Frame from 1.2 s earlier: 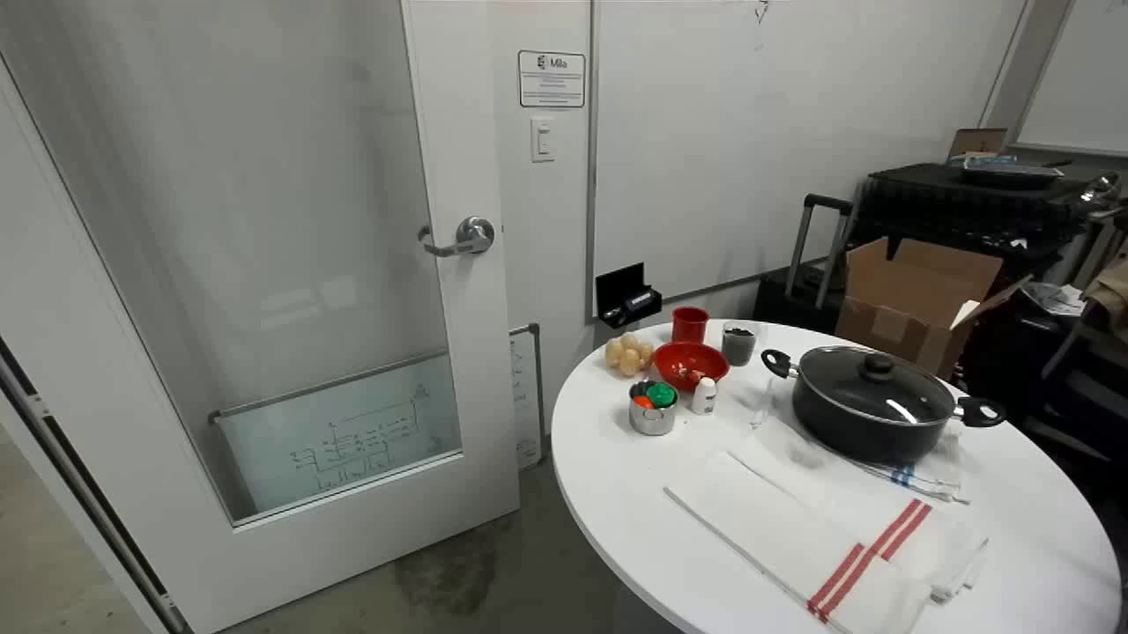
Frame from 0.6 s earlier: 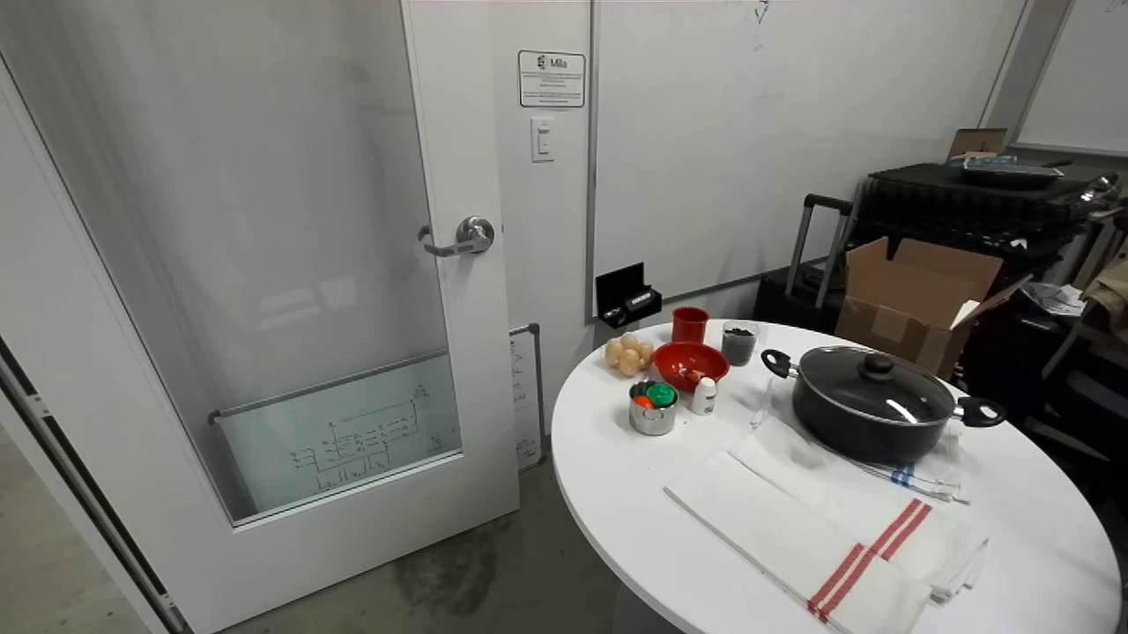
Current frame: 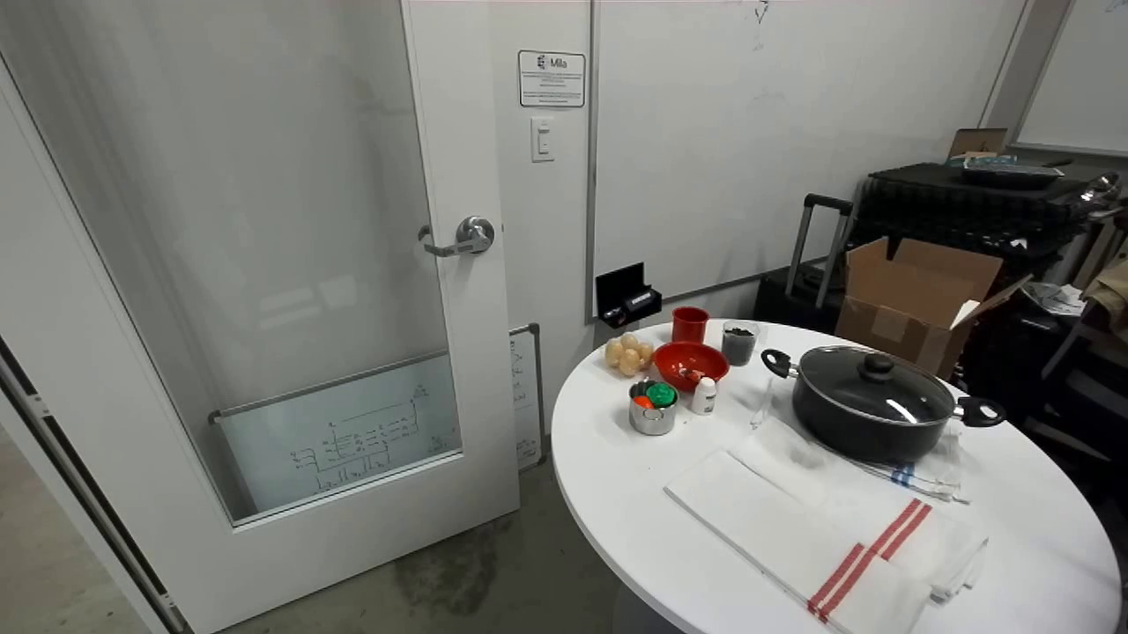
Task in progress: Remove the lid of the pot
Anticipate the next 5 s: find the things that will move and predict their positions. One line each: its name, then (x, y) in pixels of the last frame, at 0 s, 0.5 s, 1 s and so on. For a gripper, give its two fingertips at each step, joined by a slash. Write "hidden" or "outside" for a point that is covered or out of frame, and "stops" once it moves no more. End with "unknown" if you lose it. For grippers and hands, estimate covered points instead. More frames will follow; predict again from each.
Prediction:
gripper: outside outside/(1114, 261) (1077, 266)/(1032, 283) (1007, 285)/(966, 299) (949, 309)/(912, 323) (925, 336)/(890, 351) (911, 351)/(879, 366) (901, 355)/(869, 368) (896, 358)/(871, 367) stops

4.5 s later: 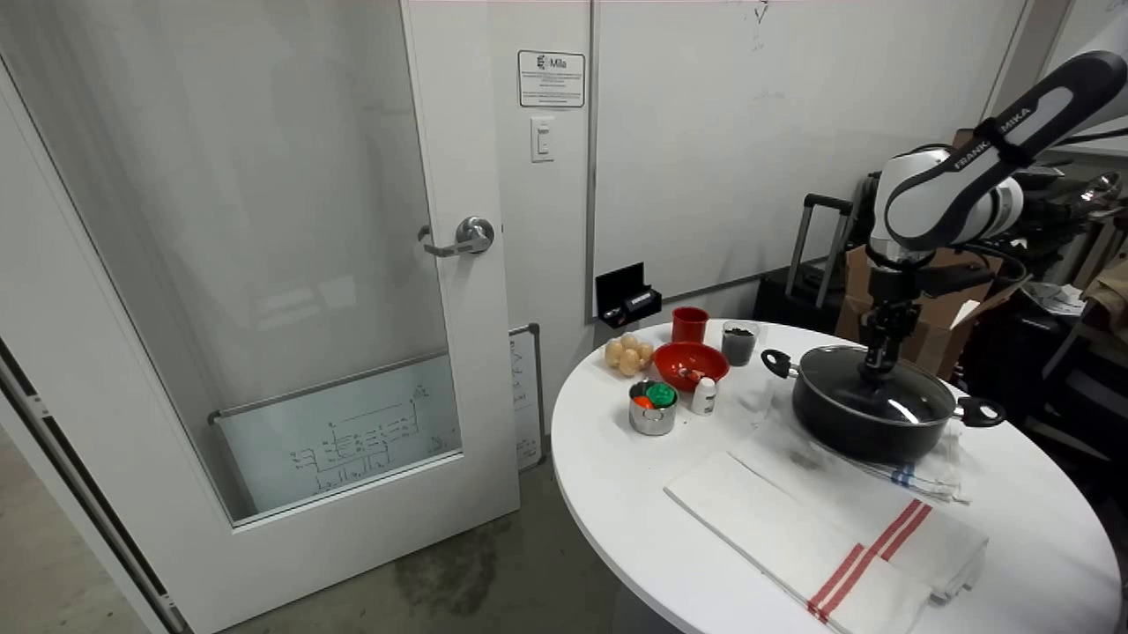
glass pot lid with black knob: (876, 382) (876, 374) (876, 365) (874, 358) (858, 378) (844, 400) (842, 412) (841, 424) (839, 460) (825, 482) (815, 502)
gripper: (892, 361)/(875, 367) (891, 356)/(874, 362) (893, 336)/(876, 341) (887, 331)/(872, 337) (860, 340)/(849, 350) (849, 363)/(841, 376) (844, 380)/(838, 394) (845, 385)/(838, 400) (842, 423)/(837, 439) (828, 445)/(823, 462) (816, 468)/(812, 486)

